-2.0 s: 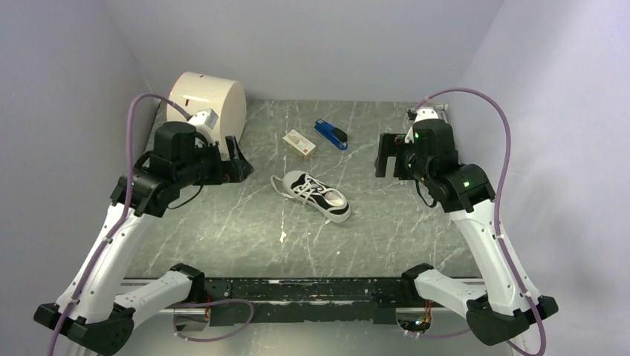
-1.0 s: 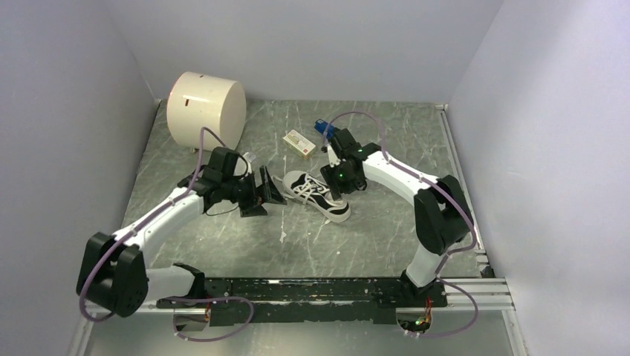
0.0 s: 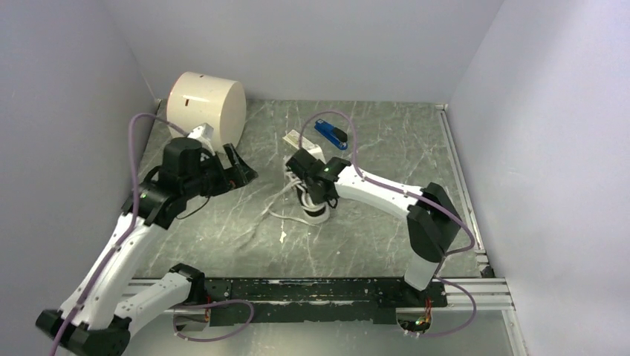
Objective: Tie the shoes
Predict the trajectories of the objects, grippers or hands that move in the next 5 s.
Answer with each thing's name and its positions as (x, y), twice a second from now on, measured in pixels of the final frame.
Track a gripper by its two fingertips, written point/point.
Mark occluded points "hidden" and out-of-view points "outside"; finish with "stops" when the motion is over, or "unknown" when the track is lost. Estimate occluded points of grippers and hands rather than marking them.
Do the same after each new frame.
black and white laced sneaker: (307, 191) (327, 192) stops
robot's left gripper: (231, 182)/(256, 173) (267, 207)/(288, 201) (243, 198)/(267, 193) (235, 197)/(259, 194) (254, 194)/(277, 194) (286, 183)/(302, 185) (298, 192)/(309, 193) (301, 198)/(308, 198) (303, 194)/(303, 194) (310, 180)/(310, 180) (315, 174)/(317, 174)
robot's right gripper: (324, 197)/(324, 197) (348, 195)/(351, 193) (294, 205)/(309, 191) (294, 219)/(297, 215) (320, 166)/(320, 166) (354, 154)/(354, 154) (357, 161)/(357, 161) (347, 214)/(347, 214) (350, 176)/(350, 176) (347, 151)/(347, 151) (340, 134)/(341, 134)

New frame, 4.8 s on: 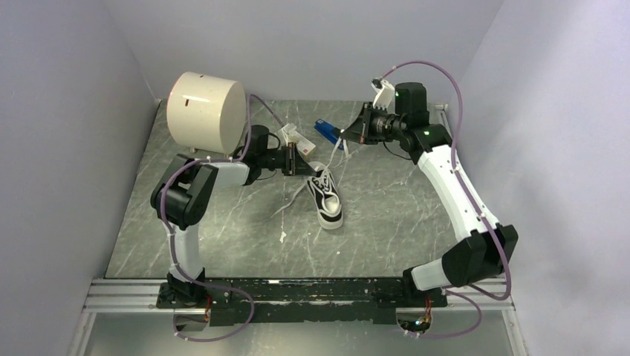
robot's left gripper: (315, 173)/(316, 173) (318, 176)/(321, 176) (325, 174)/(329, 174) (326, 177)/(327, 177) (326, 176)/(326, 176) (321, 174)/(321, 174) (320, 176)/(321, 176) (319, 178)/(319, 178) (318, 175)/(318, 175) stops
robot's right gripper: (342, 135)/(342, 135) (338, 133)/(338, 133) (334, 126)/(334, 126) (331, 128)/(331, 128) (321, 145)/(321, 145) (347, 145)/(347, 145) (357, 169)/(371, 165) (340, 177)/(346, 167) (339, 184)/(346, 172) (337, 174)/(338, 174) (333, 164)/(333, 164)

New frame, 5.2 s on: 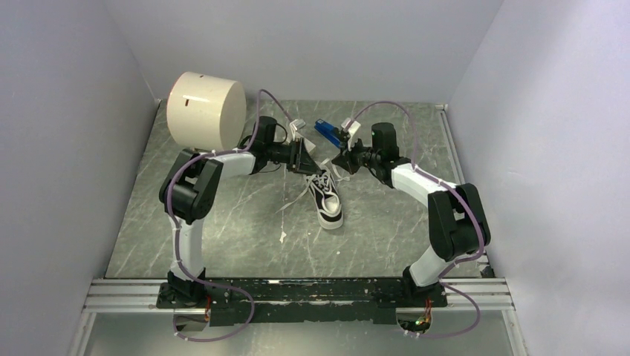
robot's right gripper: (333, 161)/(333, 161) (330, 157)/(330, 157) (315, 168)/(315, 168) (322, 183)/(322, 183) (321, 181)/(322, 182) (324, 169)/(331, 169) (321, 183)/(327, 179) (326, 182)/(331, 178) (323, 178)/(324, 178) (334, 169)/(334, 169) (322, 180)/(327, 176)

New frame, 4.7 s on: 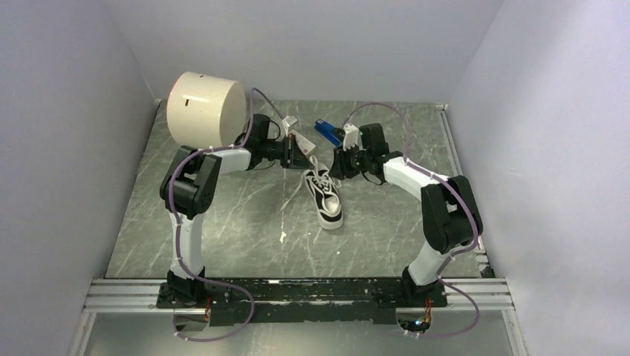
robot's right gripper: (329, 174)/(334, 172) (318, 182)/(324, 177) (321, 179)/(322, 178) (322, 177)/(326, 173) (328, 174)/(328, 174) (325, 169)/(332, 165) (319, 174)/(326, 172) (321, 175)/(321, 174) (334, 186)/(334, 186) (353, 178)/(353, 178) (366, 195)/(366, 195)

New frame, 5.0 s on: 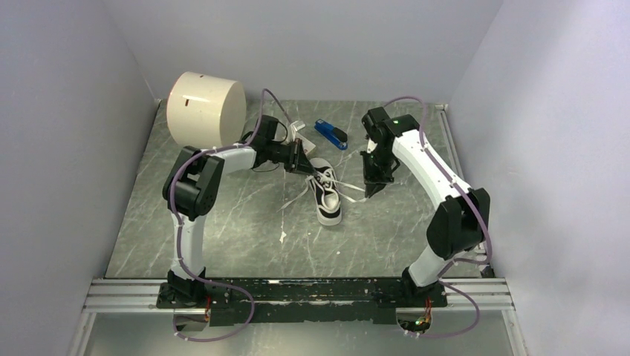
robot's left gripper: (317, 174)/(317, 174) (310, 179)/(310, 179) (290, 195)/(291, 195) (298, 184)/(298, 184) (315, 173)/(315, 173) (316, 173)/(316, 173) (318, 172)/(318, 172) (320, 175)/(321, 175) (316, 185)/(317, 185) (318, 185)/(318, 185) (323, 175)/(324, 175)
robot's right gripper: (368, 196)/(368, 196) (362, 176)/(363, 176) (378, 187)/(378, 187) (371, 181)/(372, 181) (367, 181)/(381, 185) (352, 199)/(364, 200) (366, 197)/(366, 197) (335, 144)/(335, 144) (287, 169)/(287, 169) (297, 168)/(302, 171) (329, 173)/(337, 174)

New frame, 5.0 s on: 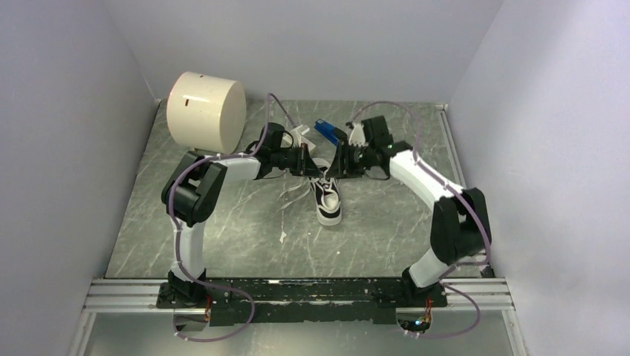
robot's right gripper: (326, 177)/(335, 177) (290, 194)/(304, 192) (292, 183)/(303, 183) (294, 182)/(304, 183) (294, 183)/(295, 183) (308, 186)/(308, 186) (341, 196)/(341, 196) (346, 192)/(355, 190) (325, 186)/(330, 180) (324, 189)/(325, 186) (329, 186)/(329, 186)

